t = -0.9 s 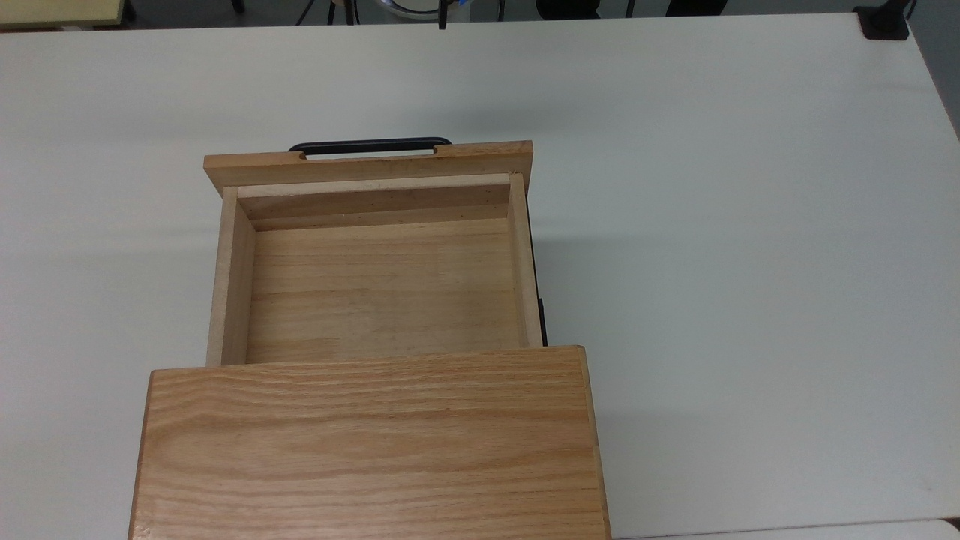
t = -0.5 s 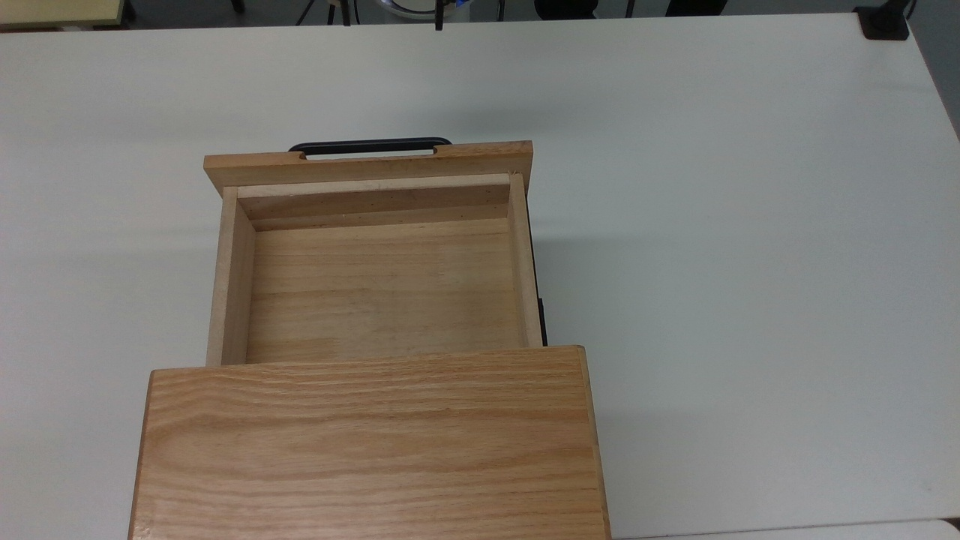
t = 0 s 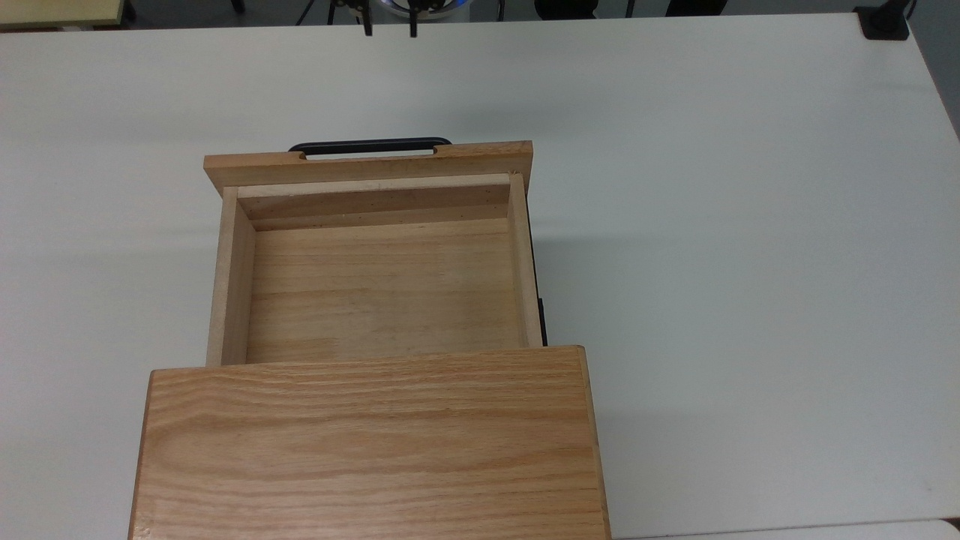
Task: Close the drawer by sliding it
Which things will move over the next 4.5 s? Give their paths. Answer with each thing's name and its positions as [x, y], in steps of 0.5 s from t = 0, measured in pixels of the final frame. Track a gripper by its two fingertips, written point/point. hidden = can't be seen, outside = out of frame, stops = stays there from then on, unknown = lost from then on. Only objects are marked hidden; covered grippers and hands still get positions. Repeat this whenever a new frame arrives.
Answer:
wooden drawer with black handle: [377, 274] [376, 276] [375, 299] [374, 369] [374, 465] [374, 497] stops
gripper: [372, 31]/[417, 32] [374, 64]/[377, 63] [376, 163]/[379, 163] [379, 248]/[382, 248] [394, 331]/[398, 331] [390, 363]/[393, 363] [390, 335]/[394, 335] [396, 206]/[399, 206] [390, 62]/[397, 62] [353, 22]/[412, 25]

